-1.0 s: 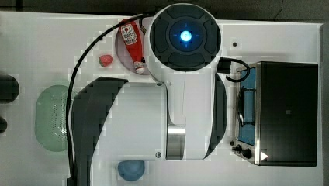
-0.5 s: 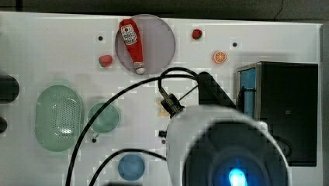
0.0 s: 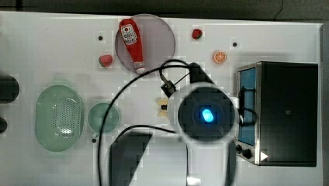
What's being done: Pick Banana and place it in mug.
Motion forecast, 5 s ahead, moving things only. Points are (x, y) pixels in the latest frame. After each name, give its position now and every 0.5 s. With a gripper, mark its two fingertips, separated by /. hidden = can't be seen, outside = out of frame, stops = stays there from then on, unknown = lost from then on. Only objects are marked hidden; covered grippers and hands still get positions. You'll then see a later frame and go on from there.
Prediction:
yellow peeled toy banana: (170, 108) (170, 108) (170, 108) (170, 108) hidden hidden hidden (184, 106) (133, 112) (90, 121) (93, 120)
gripper: (192, 119)/(172, 94) (184, 132)/(168, 114) (183, 116)/(168, 100) (180, 123)/(165, 108) (174, 114)/(166, 106) (175, 113)/(168, 106) (178, 117)/(169, 108) (182, 114)/(172, 103) (132, 119)/(120, 108) (87, 138)/(77, 127) (86, 129)/(79, 118)

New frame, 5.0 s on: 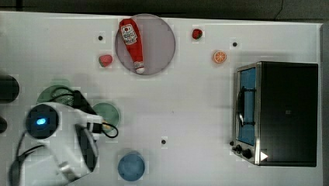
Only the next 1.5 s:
gripper: (89, 130)/(82, 119) (109, 129)/(100, 113) (106, 120)/(92, 98) (121, 127)/(106, 99)

